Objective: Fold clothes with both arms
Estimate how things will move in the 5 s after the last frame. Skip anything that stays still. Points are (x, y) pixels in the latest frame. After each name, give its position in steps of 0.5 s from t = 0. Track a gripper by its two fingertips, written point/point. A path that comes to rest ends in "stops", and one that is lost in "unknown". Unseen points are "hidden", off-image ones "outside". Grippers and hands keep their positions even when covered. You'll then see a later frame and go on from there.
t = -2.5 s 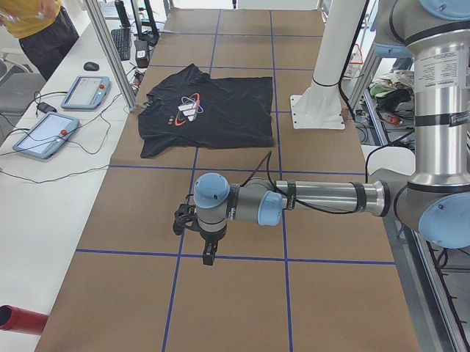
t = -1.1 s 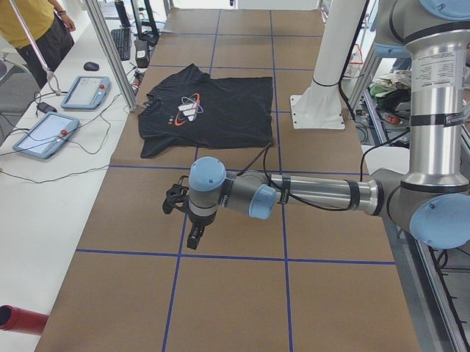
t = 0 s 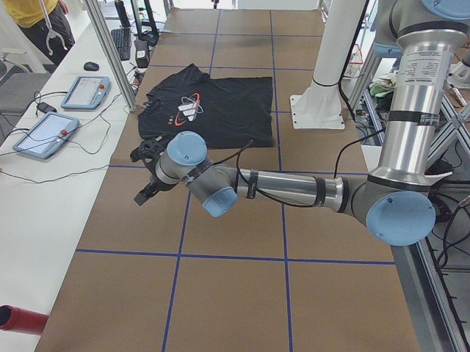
robot's left gripper: (142, 200)/(163, 183) (144, 189)/(164, 173) (146, 188)/(166, 173) (146, 189)/(166, 174) (146, 190)/(166, 174) (146, 191)/(166, 175) (146, 193)/(166, 177) stops
robot's right gripper: (214, 10)/(212, 4) (205, 33)/(203, 27) (195, 52)/(195, 46) (191, 62)/(192, 57) (192, 67)/(193, 62) (193, 67)/(193, 65) (190, 65)/(190, 65) (181, 64)/(181, 64) (180, 77)/(180, 77) (179, 87)/(179, 87) (177, 90)/(179, 88)

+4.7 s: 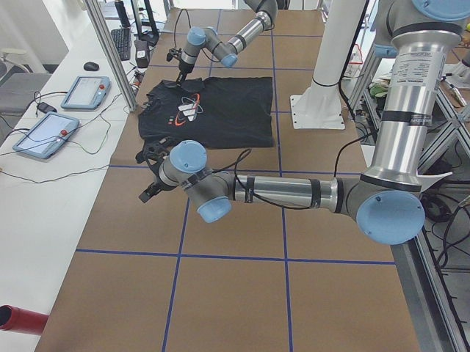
robot's left gripper: (146, 196)/(166, 180) (146, 196)/(166, 180) (142, 172)/(158, 156) (125, 148)/(138, 132) (127, 147)/(136, 132) (138, 157)/(143, 143) (142, 157)/(146, 145) (143, 159)/(147, 149) (144, 156)/(145, 152) (144, 156)/(145, 153) (144, 152)/(144, 152)
robot's right gripper: (178, 88)/(178, 88) (176, 91)/(179, 86) (172, 82)/(176, 74) (180, 60)/(181, 52) (191, 45)/(191, 38) stops

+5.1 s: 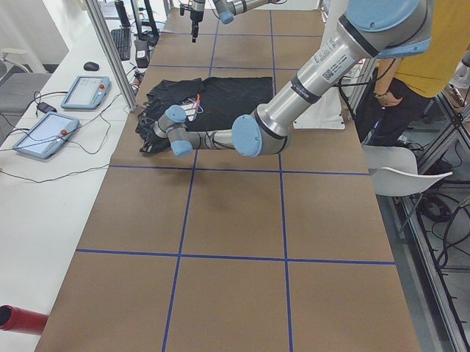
robot's left gripper: (143, 150)/(143, 150) (147, 130)/(147, 130) (167, 116)/(167, 116) (171, 112)/(171, 111) (152, 115)/(156, 103) (141, 133)/(147, 120) (149, 133)/(155, 120) (161, 136)/(165, 127) (164, 138)/(168, 131) (166, 134)/(167, 132) (168, 128)/(168, 128)

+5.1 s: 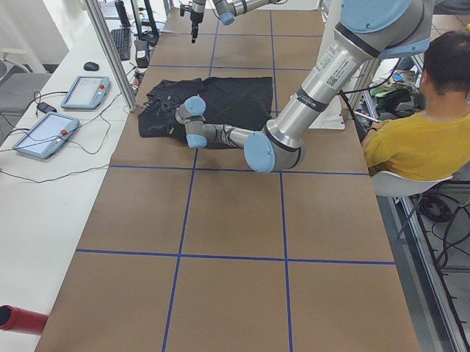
robot's left gripper: (169, 128)/(169, 127) (178, 124)/(178, 124) (188, 121)/(188, 120) (187, 122)/(191, 113) (190, 127)/(197, 112) (203, 132)/(209, 115) (228, 143)/(230, 126) (263, 143)/(262, 126) (271, 143)/(268, 128) (269, 143)/(267, 133) (268, 145)/(267, 136)
robot's right gripper: (193, 44)/(192, 36) (193, 43)/(192, 36) (193, 44)/(192, 36) (193, 44)/(193, 37) (193, 47)/(193, 41) (208, 53)/(210, 47) (238, 58)/(239, 52) (250, 64)/(251, 59) stops

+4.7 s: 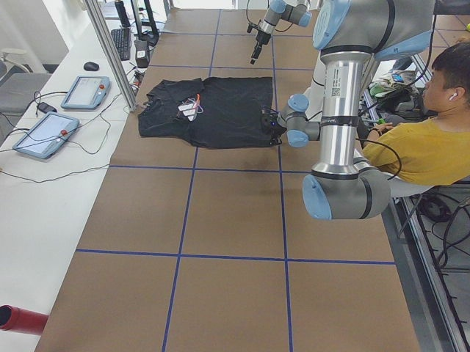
robot's left gripper: (269, 144)/(267, 134) (269, 146)/(267, 137) (269, 146)/(268, 139) (269, 143)/(269, 142) (269, 140)/(269, 140) (269, 136)/(269, 136) stops
robot's right gripper: (251, 64)/(252, 59) (251, 64)/(252, 59) (251, 64)/(252, 59) (251, 64)/(252, 59) (252, 66)/(253, 60) (256, 72)/(256, 65) (259, 76)/(259, 69) (266, 79)/(265, 73) (269, 80)/(268, 75) stops

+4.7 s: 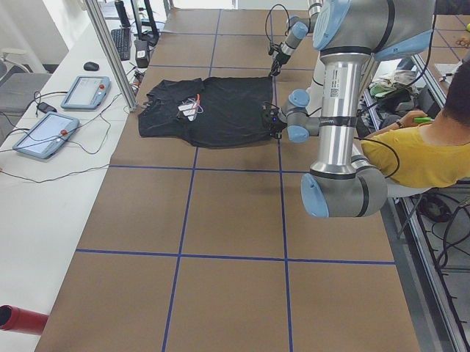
black printed T-shirt: (210, 111) (214, 109) (217, 107) (225, 104) (241, 102) (235, 104) (229, 106) (225, 107) (221, 107) (219, 107) (217, 108)
robot's left gripper: (269, 135)/(269, 134) (269, 134)/(268, 134) (271, 127)/(271, 127) (284, 108)/(284, 108) (306, 94)/(306, 94) (278, 98)/(278, 98) (244, 99)/(244, 99) (222, 93)/(222, 93) (208, 102)/(208, 101) (195, 110)/(195, 110) (188, 123)/(188, 123)
robot's right gripper: (269, 79)/(269, 77) (269, 78)/(269, 78) (270, 73)/(270, 73) (284, 55)/(284, 55) (300, 50)/(300, 50) (286, 45)/(286, 45) (266, 40)/(266, 40) (246, 41)/(246, 41) (226, 49)/(226, 49) (207, 56)/(208, 56) (198, 64)/(198, 64)

